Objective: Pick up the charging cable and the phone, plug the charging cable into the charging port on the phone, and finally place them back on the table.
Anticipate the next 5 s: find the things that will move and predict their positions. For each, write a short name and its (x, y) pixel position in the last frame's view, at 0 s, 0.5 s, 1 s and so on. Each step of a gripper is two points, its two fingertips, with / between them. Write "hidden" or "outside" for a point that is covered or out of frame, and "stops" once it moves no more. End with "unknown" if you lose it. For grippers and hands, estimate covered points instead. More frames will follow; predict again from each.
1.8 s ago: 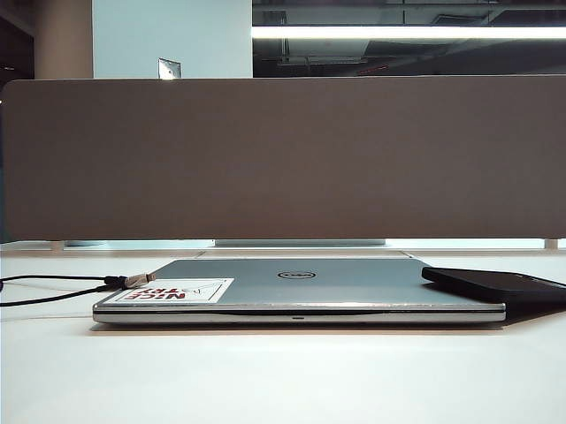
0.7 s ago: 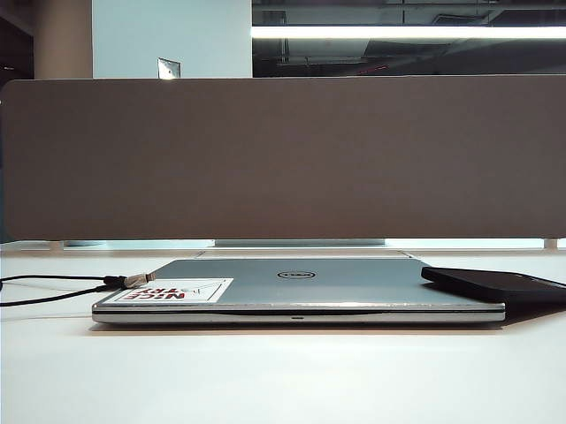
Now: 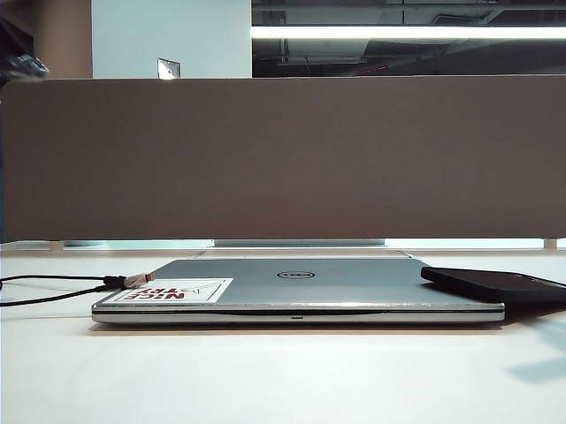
black charging cable with silver plug: (85, 292) (85, 292) (85, 292) (85, 292) (85, 292) (85, 292) (85, 292) (84, 292) (78, 252) (71, 185) (94, 183)
robot's left gripper: (38, 73)/(40, 72) (68, 126)/(70, 126) (107, 202)/(108, 203) (90, 232)/(90, 252) (97, 266)/(96, 290) (106, 275)/(106, 298) (111, 287)/(111, 310) (117, 296)/(117, 307) (109, 291)/(109, 293) (111, 183)/(113, 184) (167, 153)/(169, 153)

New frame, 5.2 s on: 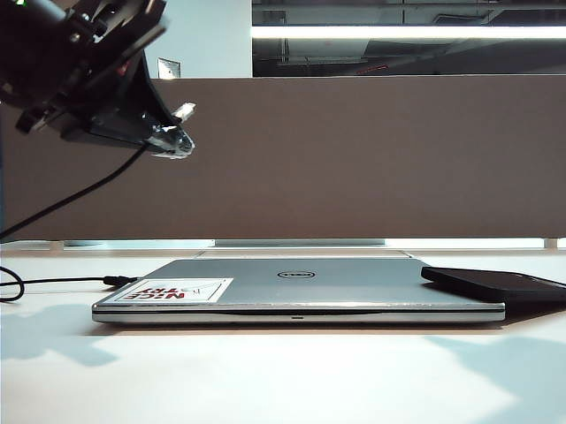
black charging cable with silver plug: (101, 183) (104, 201) (108, 224) (115, 251) (117, 259) stops
black phone: (499, 285) (499, 285) (499, 285) (499, 285) (499, 285) (499, 285) (499, 285) (497, 285) (486, 278) (477, 274) (473, 272)
robot's left gripper: (187, 149)/(189, 148) (193, 172)/(196, 170) (193, 197)/(196, 196) (201, 244)/(203, 243) (206, 234)/(208, 233) (206, 234)/(209, 233) (206, 233)/(209, 232) (209, 229)/(211, 228) stops
robot's right gripper: outside outside outside outside (538, 207)/outside (515, 239)/outside (510, 256)/outside (492, 257)/(545, 321) (485, 260)/(530, 317) (487, 265)/(527, 314) (495, 273)/(522, 306)

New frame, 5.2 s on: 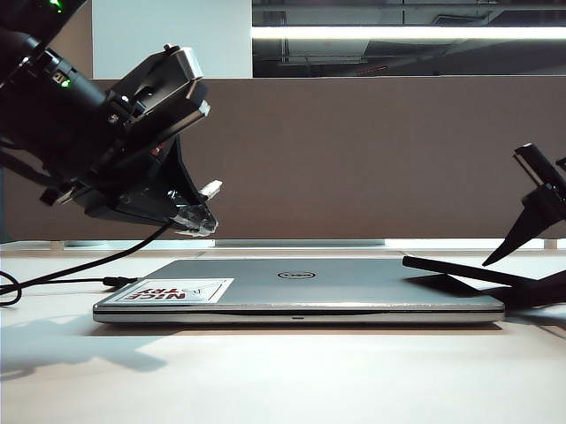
black phone: (471, 272) (469, 273) (454, 271) stops
robot's right gripper: (496, 274)/(523, 307) (503, 283)/(513, 295) (509, 283)/(511, 285) (489, 247)/(528, 301) (508, 240)/(538, 292) (494, 240)/(520, 284) (481, 240)/(509, 281) (481, 242)/(532, 299) (480, 251)/(529, 307) (461, 253)/(505, 308) (457, 252)/(499, 306)

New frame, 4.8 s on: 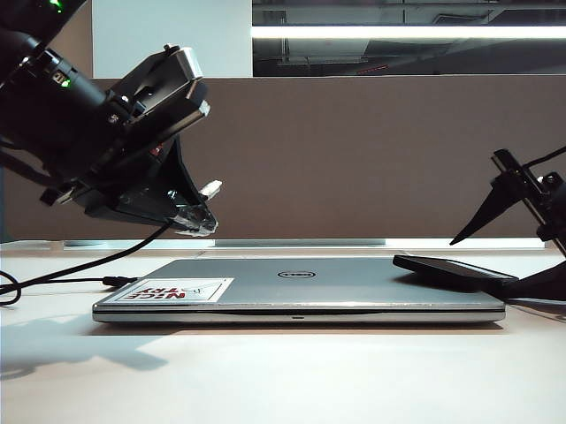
black phone: (455, 273) (455, 272) (447, 270) (430, 252) (442, 235) (483, 176) (557, 192) (558, 224) (562, 271) (553, 285) (544, 288)
robot's right gripper: (457, 252)/(500, 307) (454, 248)/(496, 302) (460, 254)/(493, 297) (461, 255)/(466, 262) (465, 236)/(470, 242) (507, 145)/(513, 151) outside outside outside outside (561, 278)/outside

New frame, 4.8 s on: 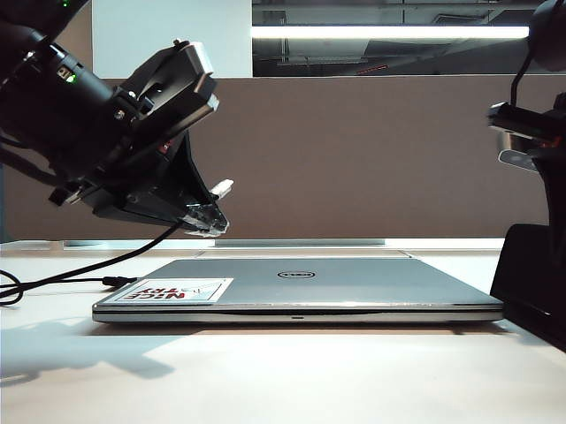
black charging cable with silver plug: (124, 256) (124, 256) (124, 256) (137, 269) (140, 285) (141, 296) (141, 298) (145, 305) (147, 296) stops
black phone: (544, 288) (544, 289) (541, 288) (493, 170) (405, 147) (343, 155) (288, 171) (288, 191) (294, 198) (290, 197) (287, 195)
robot's left gripper: (220, 228)/(223, 227) (220, 228)/(223, 227) (220, 228)/(223, 227) (240, 239)/(243, 238) (248, 258)/(251, 257) (249, 273)/(252, 271) (257, 272)/(260, 270) (265, 271)/(268, 269) (274, 261)/(277, 258) stops
robot's right gripper: (564, 266)/outside (554, 282)/outside (558, 296)/outside (476, 172)/(483, 175) (389, 138)/(393, 143) (338, 165)/(341, 171) (285, 165)/(287, 172) (292, 184)/(294, 191) (292, 190)/(294, 197) (284, 189)/(286, 196) (283, 189)/(285, 196)

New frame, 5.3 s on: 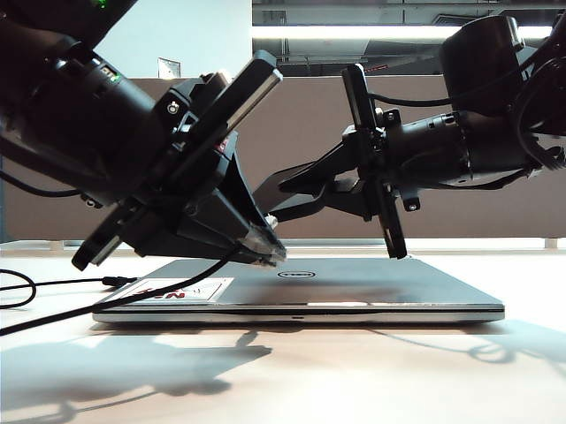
black phone: (287, 193) (291, 192) (297, 192) (303, 193) (306, 191) (300, 189) (303, 188) (301, 185) (300, 189) stops
robot's left gripper: (278, 258)/(281, 256) (281, 252)/(284, 250) (281, 251)/(284, 249) (284, 246)/(287, 244) stops
robot's right gripper: (281, 186)/(283, 193) (284, 185)/(286, 192) (287, 185)/(289, 192) (298, 187)/(300, 194) (298, 187)/(300, 194) (288, 182)/(290, 189) (299, 180)/(301, 187) (298, 177)/(300, 184) (292, 177)/(294, 184) (292, 184)/(294, 191) (293, 184)/(294, 191)

